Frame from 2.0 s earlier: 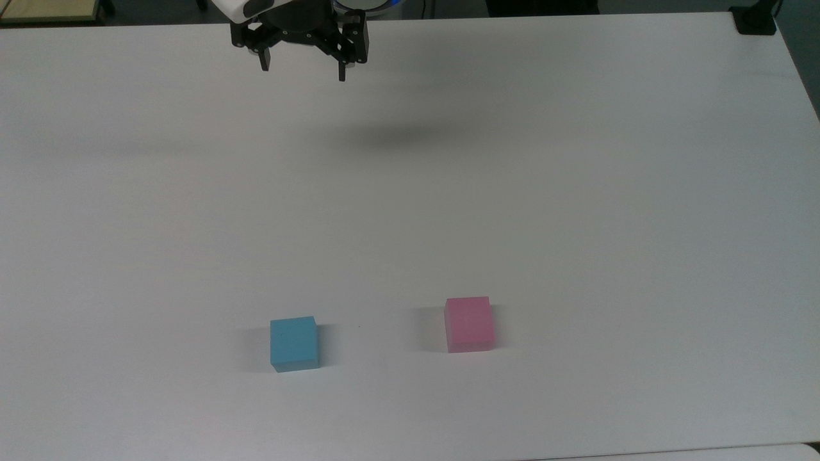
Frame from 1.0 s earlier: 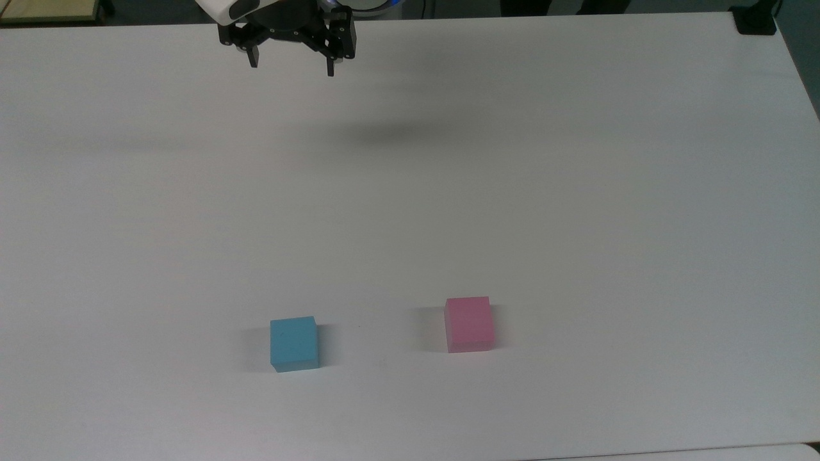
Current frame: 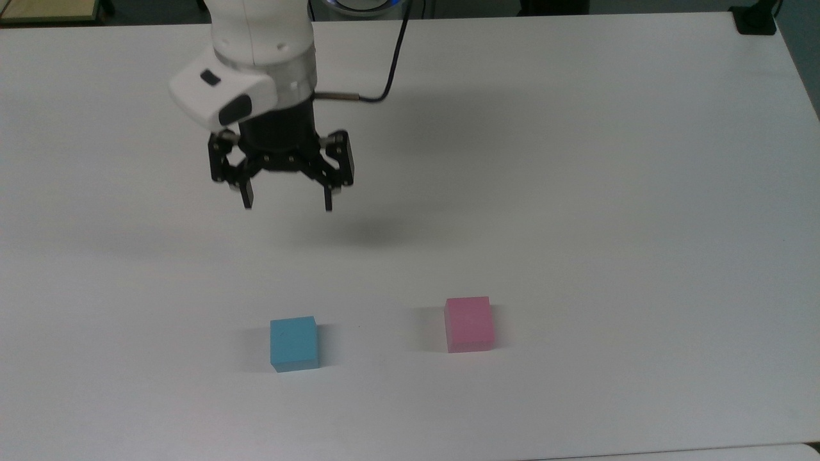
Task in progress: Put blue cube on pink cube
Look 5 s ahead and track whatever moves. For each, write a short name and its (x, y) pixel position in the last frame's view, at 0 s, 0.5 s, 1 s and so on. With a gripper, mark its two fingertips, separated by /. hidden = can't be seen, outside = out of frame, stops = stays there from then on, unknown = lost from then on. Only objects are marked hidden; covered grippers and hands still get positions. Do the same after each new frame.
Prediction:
blue cube: (295, 344) (295, 344) (295, 344) (293, 344) (287, 343) (289, 344) (295, 344) (295, 344) (296, 346) (297, 342) (317, 339)
gripper: (251, 201)/(324, 204) (271, 271)/(341, 271) (290, 316)/(354, 317) (278, 327)/(340, 329) (268, 326)/(331, 329) (268, 326)/(331, 330) (266, 326)/(329, 330) (257, 331)/(319, 335) (274, 340)/(320, 342) (276, 342)/(321, 345) (291, 339)/(337, 342)

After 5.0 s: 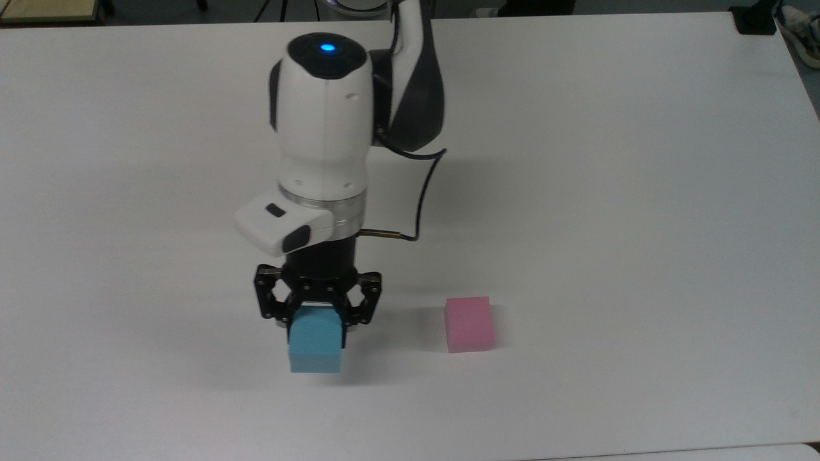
blue cube: (315, 339) (406, 332) (474, 322) (481, 318) (471, 315) (467, 315) (464, 308) stops
gripper: (290, 339)/(336, 342) (395, 331)/(441, 335) (462, 321)/(508, 323) (456, 316)/(499, 319) (447, 313)/(490, 316) (446, 312)/(490, 316) (442, 304)/(484, 307) (444, 301)/(487, 303) (435, 296)/(499, 299) (436, 294)/(501, 297) (342, 182)/(414, 193)

